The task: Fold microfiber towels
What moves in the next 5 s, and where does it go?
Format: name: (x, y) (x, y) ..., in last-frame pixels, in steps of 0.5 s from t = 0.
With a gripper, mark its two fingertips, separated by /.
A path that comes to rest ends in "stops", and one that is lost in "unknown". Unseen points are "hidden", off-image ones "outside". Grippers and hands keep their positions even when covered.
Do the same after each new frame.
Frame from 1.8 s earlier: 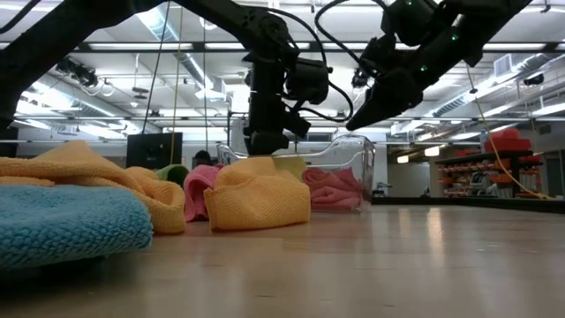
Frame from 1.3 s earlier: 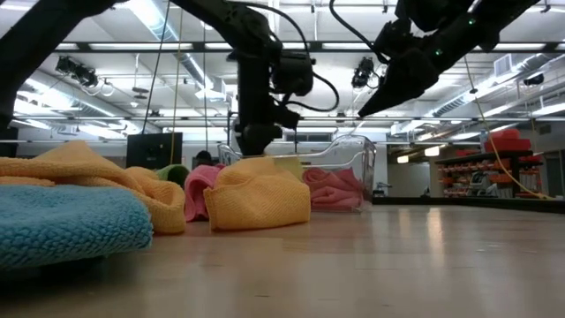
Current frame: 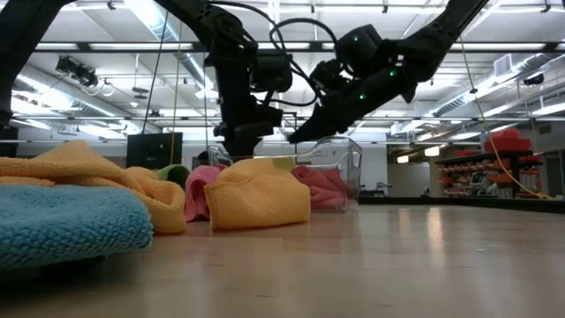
yellow microfiber towel: (260, 176) (260, 176) (261, 154) (263, 176) (271, 176) (291, 169) stops
clear plastic bin: (285, 176) (286, 176) (286, 176) (286, 176) (290, 176) (298, 176) (298, 176) (300, 176) (297, 176) (294, 176) (290, 176)
folded coral pink towels: (317, 187) (317, 187) (317, 187) (317, 187) (325, 188) (335, 188) (335, 188) (334, 188) (330, 188) (328, 188) (323, 188)
robot's left gripper: (247, 176)/(248, 176) (244, 173)/(245, 174) (249, 133)/(250, 133) (265, 170)/(267, 171) (271, 184)/(273, 184) (294, 158)/(300, 157) (288, 134)/(297, 131) (270, 149)/(277, 149) (266, 147)/(270, 146) (253, 127)/(256, 126) (248, 118)/(250, 117)
robot's right gripper: (288, 142)/(289, 142) (279, 164)/(282, 163) (283, 168)/(286, 167) (285, 171)/(287, 170) (295, 159)/(295, 156) (323, 141)/(320, 139) (333, 142)/(327, 140) (321, 173)/(315, 168) (323, 149)/(314, 145) (319, 148)/(307, 140) (311, 160)/(302, 148)

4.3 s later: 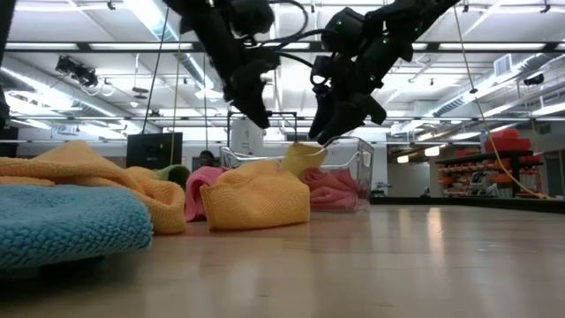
yellow microfiber towel: (296, 166) (293, 168) (297, 169) (298, 170) (296, 172) (297, 172) (297, 172) (297, 171) (297, 161) (301, 131) (354, 70)
robot's left gripper: (265, 128)/(268, 128) (246, 119)/(249, 118) (247, 119)/(249, 118) (247, 119)/(250, 118) (245, 121)/(247, 120) (246, 120)/(248, 119) (249, 118)/(251, 117) (246, 120)/(247, 120) (239, 121)/(240, 120) (231, 109)/(232, 108) (257, 80)/(259, 77)
robot's right gripper: (319, 144)/(309, 137) (308, 155)/(298, 143) (321, 159)/(315, 152) (310, 148)/(301, 141) (315, 176)/(299, 166) (315, 154)/(303, 147) (310, 163)/(296, 160) (306, 177)/(291, 172) (299, 175)/(296, 174) (303, 120)/(302, 120) (346, 47)/(345, 48)

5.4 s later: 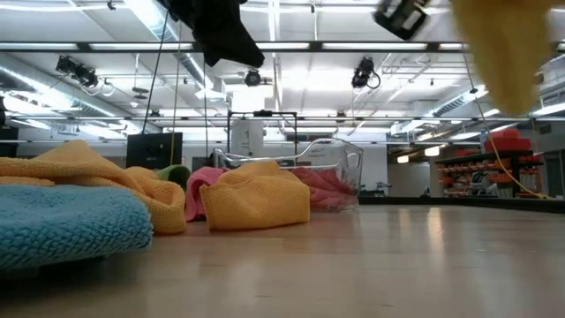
yellow microfiber towel: (505, 31) (515, 134) (518, 198) (512, 202) (512, 202) (510, 199) (488, 179) (442, 212) (433, 219) (447, 218) (455, 214)
robot's left gripper: (264, 65)/(265, 61) (263, 63)/(264, 59) (263, 61)/(264, 56) (267, 70)/(267, 66) (300, 91)/(301, 86) (308, 88)/(311, 79) (313, 82)/(315, 72) (314, 75)/(316, 66) (310, 80)/(312, 72) stops
robot's right gripper: outside outside (474, 196)/(453, 205) (445, 137)/(424, 147) (538, 160)/(493, 155) (539, 183)/(498, 172) (439, 120)/(437, 120) (346, 155)/(330, 151) (437, 153)/(396, 156) (563, 235)/(506, 228) (504, 195)/(475, 189)

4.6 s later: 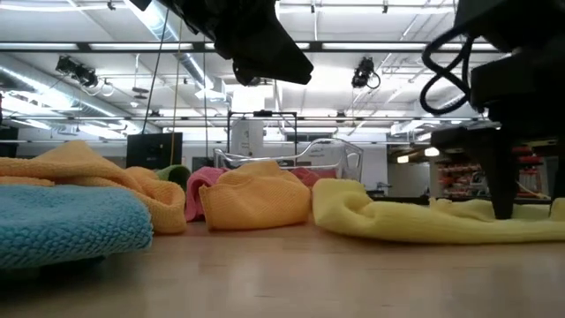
yellow microfiber towel: (450, 218) (456, 213) (459, 210) (459, 210) (494, 221) (528, 226) (535, 224) stops
robot's left gripper: (311, 80)/(312, 71) (311, 79)/(312, 71) (302, 90)/(301, 87) (301, 96)/(299, 94) (300, 96)/(300, 93) (309, 83)/(309, 78) (317, 71)/(318, 65) (318, 73)/(318, 68) (315, 77)/(316, 73) stops
robot's right gripper: (557, 243)/(504, 235) (498, 178)/(470, 173) (423, 155)/(398, 152) (375, 183)/(378, 178) (436, 247)/(418, 240) outside outside outside outside outside outside

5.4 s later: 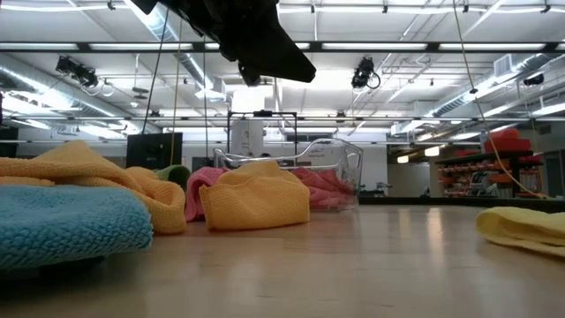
yellow microfiber towel: (543, 231) (542, 226) (537, 207) (531, 217) (528, 217) (528, 217) (527, 213) (504, 187) (459, 135) (413, 111) (371, 110)
robot's left gripper: (314, 77)/(315, 74) (314, 78)/(315, 74) (311, 81)/(311, 78) (311, 81)/(311, 78) (308, 84)/(308, 81) (301, 92)/(300, 89) (301, 91)/(300, 89) (328, 93)/(332, 81) (355, 90)/(373, 53) (345, 65)/(357, 44) (298, 49)/(302, 39)
robot's right gripper: outside outside outside outside outside/(509, 182) outside/(548, 233) outside/(562, 248) (489, 169)/(487, 169) (454, 110)/(453, 110) (418, 62)/(417, 61) (377, 64)/(376, 63)

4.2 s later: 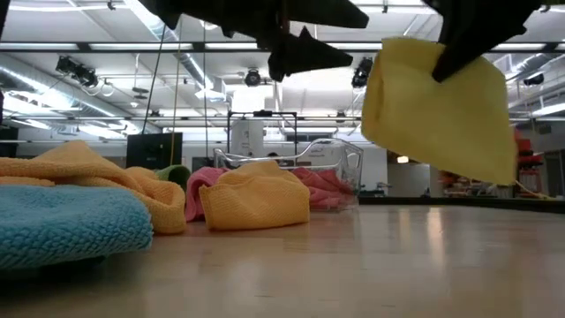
yellow microfiber towel: (439, 111) (396, 110) (354, 110) (312, 109) (302, 118) (293, 128) (277, 161) (262, 173) (255, 178) stops
robot's left gripper: (353, 60)/(367, 22) (326, 62)/(332, 49) (282, 69)/(284, 61) (248, 98)/(247, 95) (220, 102)/(221, 100) (207, 97)/(209, 95) (206, 100)/(208, 98) (205, 104)/(206, 102) (204, 105)/(206, 104) (204, 105)/(206, 103) (202, 110)/(203, 109)
robot's right gripper: (435, 79)/(434, 78) (405, 53)/(404, 52) (356, 72)/(355, 71) (307, 91)/(306, 90) (279, 124)/(279, 123) (277, 112)/(277, 112) (273, 152)/(272, 151) (254, 160)/(254, 159) (245, 174)/(243, 173) (250, 169)/(238, 160) (251, 116)/(244, 113)

